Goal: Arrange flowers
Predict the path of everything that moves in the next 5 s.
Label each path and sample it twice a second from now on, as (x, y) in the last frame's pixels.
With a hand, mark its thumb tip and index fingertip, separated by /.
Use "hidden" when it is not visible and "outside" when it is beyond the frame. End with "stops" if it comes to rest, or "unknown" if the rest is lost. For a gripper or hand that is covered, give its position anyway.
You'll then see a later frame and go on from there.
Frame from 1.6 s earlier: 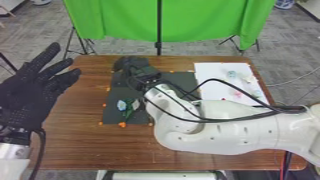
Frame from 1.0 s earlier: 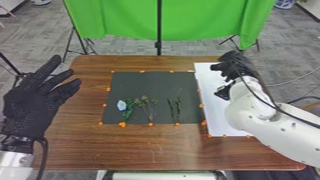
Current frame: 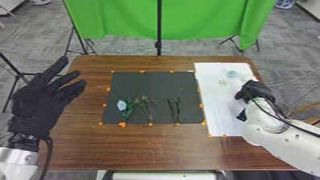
pink flower head: hidden hidden hidden hidden hidden (177, 75) (123, 78) hidden (129, 93) (130, 95) (132, 94)
left hand: (37, 101)/(66, 58) (37, 102)/(65, 60) (36, 103)/(63, 61) (36, 103)/(62, 62) (36, 100)/(63, 58) (36, 96)/(64, 53) (36, 80)/(69, 31) (36, 78)/(70, 30) (39, 83)/(73, 34) (40, 84)/(74, 36) (38, 88)/(71, 41)
right hand: (243, 100)/(236, 98) (240, 99)/(233, 97) (236, 98)/(231, 97) (233, 98)/(228, 97) (207, 87)/(203, 85) (182, 77)/(178, 74) (128, 79)/(123, 75) (126, 86)/(121, 83) (131, 91)/(126, 89) (137, 91)/(129, 88) (137, 89)/(127, 86)

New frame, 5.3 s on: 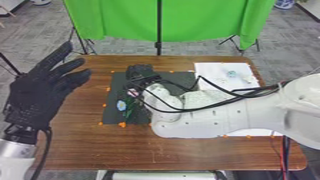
pale blue flower head: hidden hidden hidden hidden (257, 94) hidden hidden hidden (159, 85) hidden hidden
left hand: (37, 90)/(69, 44) (30, 100)/(59, 55) (28, 106)/(54, 62) (32, 105)/(58, 64) (35, 105)/(60, 64) (34, 105)/(60, 64) (33, 105)/(59, 63) (33, 103)/(60, 61) (35, 98)/(62, 55) (35, 93)/(64, 49) (37, 91)/(67, 46)
right hand: (136, 87)/(126, 86) (187, 76)/(176, 69) (245, 80)/(233, 69) (258, 92)/(248, 86) (262, 98)/(254, 95) (252, 96)/(245, 93) (242, 94)/(236, 91) (211, 88)/(205, 85) (163, 87)/(158, 85) (145, 94)/(141, 92) (143, 98)/(138, 95)

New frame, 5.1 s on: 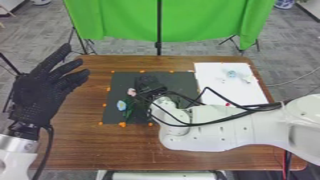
small cream flower head: (223, 82) (223, 82) (223, 82) (223, 82) (223, 82) (223, 82) (223, 82) (223, 81) (218, 79) (198, 76) (158, 85)
left hand: (38, 91)/(68, 46) (38, 91)/(69, 46) (37, 94)/(66, 51) (33, 102)/(61, 58) (32, 104)/(59, 62) (34, 103)/(61, 61) (37, 103)/(64, 60) (39, 102)/(65, 60) (37, 103)/(64, 60) (35, 102)/(62, 59) (37, 98)/(65, 53)
right hand: (142, 98)/(138, 96) (143, 100)/(138, 98) (144, 97)/(136, 95) (142, 91)/(132, 91) (169, 82)/(158, 83) (192, 83)/(183, 85) (214, 84)/(208, 88) (226, 85)/(222, 89) (222, 83)/(218, 85) (205, 79)/(200, 78) (163, 87)/(158, 86)

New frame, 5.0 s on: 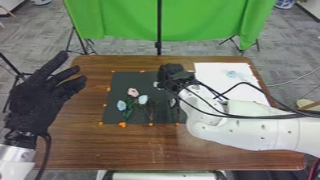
small cream flower head: (158, 85) (156, 91) (152, 95) (151, 98) hidden (154, 99) stops
left hand: (37, 98)/(65, 53) (38, 95)/(67, 51) (38, 94)/(68, 48) (38, 94)/(68, 48) (41, 96)/(69, 51) (32, 103)/(59, 60) (24, 110)/(50, 68) (30, 110)/(54, 70) stops
right hand: (163, 87)/(158, 86) (162, 93)/(157, 93) (158, 97)/(153, 96) (155, 100)/(150, 98) (157, 100)/(150, 99) (158, 98)/(147, 98) (171, 80)/(159, 79) (220, 73)/(208, 71) (246, 76)/(237, 77) (252, 81)/(247, 83) (250, 82)/(244, 85)

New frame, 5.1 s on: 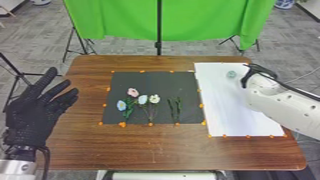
large white flower head: (246, 79) (238, 79) (213, 71) (188, 63) (180, 78) (173, 93) stops
left hand: (30, 110)/(54, 69) (33, 109)/(57, 69) (33, 109)/(57, 68) (33, 109)/(57, 68) (34, 108)/(58, 68) (34, 108)/(59, 68) (38, 107)/(62, 67) (39, 108)/(63, 69) (39, 107)/(64, 69) (40, 109)/(65, 70) (41, 110)/(66, 71)
right hand: (249, 82)/(243, 85) (242, 83)/(237, 87) (218, 75)/(213, 77) (194, 66)/(189, 66) (185, 80)/(180, 79) (177, 93)/(172, 91) (175, 95)/(171, 92) (178, 91)/(169, 91) (211, 74)/(200, 74) (232, 75)/(222, 78) (235, 80)/(227, 83)

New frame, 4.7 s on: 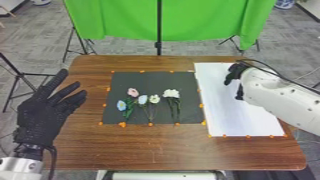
teal flower head: hidden hidden (233, 78) (214, 83) (193, 89) (183, 97) (183, 98) (183, 99) (182, 101) stops
left hand: (41, 110)/(66, 71) (41, 110)/(66, 71) (41, 110)/(66, 71) (41, 109)/(66, 70) (42, 109)/(66, 70) (42, 110)/(67, 72) (43, 110)/(67, 72) (44, 110)/(68, 72) (44, 110)/(68, 72) (37, 112)/(61, 75) (32, 113)/(53, 77)
right hand: (234, 79)/(226, 83) (235, 80)/(228, 83) (236, 81)/(231, 83) (218, 85)/(214, 85) (198, 91)/(194, 89) (188, 99)/(184, 97) (188, 101)/(183, 99) (188, 102)/(182, 100) (190, 98)/(181, 96) (204, 82)/(191, 74) (213, 72)/(210, 56)

